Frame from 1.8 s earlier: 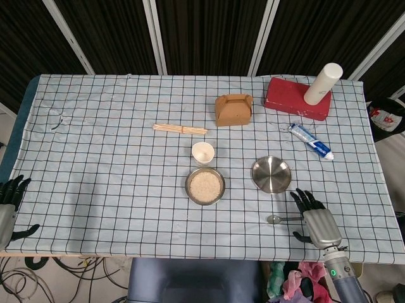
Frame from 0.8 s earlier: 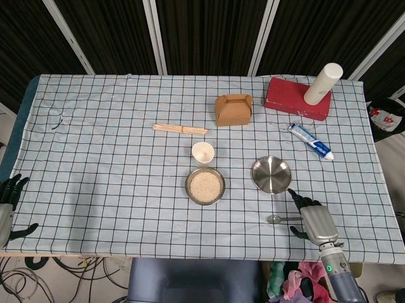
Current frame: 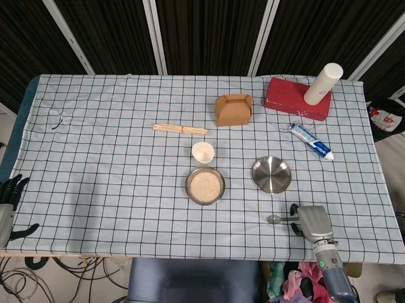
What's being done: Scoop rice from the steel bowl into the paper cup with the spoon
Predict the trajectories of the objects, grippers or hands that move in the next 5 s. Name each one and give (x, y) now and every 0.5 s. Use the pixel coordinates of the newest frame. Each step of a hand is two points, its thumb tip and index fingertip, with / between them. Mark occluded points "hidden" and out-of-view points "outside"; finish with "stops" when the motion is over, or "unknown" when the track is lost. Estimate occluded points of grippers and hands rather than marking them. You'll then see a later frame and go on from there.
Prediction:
metal spoon: (292, 219) (292, 219) (292, 219) (292, 219) (292, 218) (290, 213) (281, 193) (259, 179) (236, 179) (225, 178) (222, 177)
right robot hand: (292, 224)/(292, 214) (294, 223)/(294, 215) (295, 222)/(296, 216) (296, 221)/(297, 216) (296, 220)/(297, 215) (294, 215)/(295, 211) (287, 195)/(287, 190) (265, 180)/(262, 174) (237, 181)/(234, 174) (222, 181)/(218, 175) (218, 180)/(215, 175)

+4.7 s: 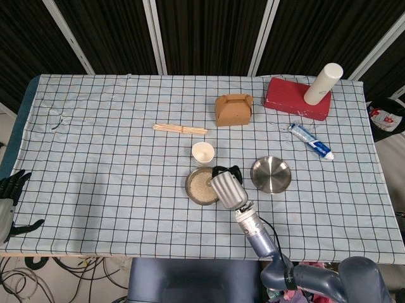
metal spoon: (221, 176) (223, 178) (220, 182) (218, 184) (215, 186) (217, 187) (220, 187) (222, 186) (223, 185) (224, 178) (228, 163)
right robot hand: (217, 179)/(214, 174) (219, 181)/(216, 176) (217, 185)/(214, 180) (214, 187)/(211, 182) (211, 189)/(208, 184) (215, 189)/(212, 184) (220, 188)/(217, 182) (222, 187)/(220, 181) (225, 185)/(223, 179) (228, 179)/(226, 172) (231, 164)/(230, 157)

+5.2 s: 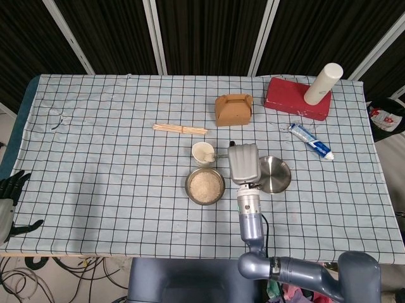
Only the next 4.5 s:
metal spoon: (230, 156) (234, 149) (231, 148) (222, 146) (218, 146) (217, 147) (217, 148) (235, 150) (274, 174) (283, 176)
right robot hand: (233, 157)/(232, 150) (235, 150)/(234, 143) (231, 150)/(229, 143) (218, 150)/(215, 143) (212, 150)/(209, 144) (211, 152)/(208, 146) (211, 153)/(208, 148) (231, 153)/(228, 147) (274, 176)/(273, 169) (283, 178)/(282, 173)

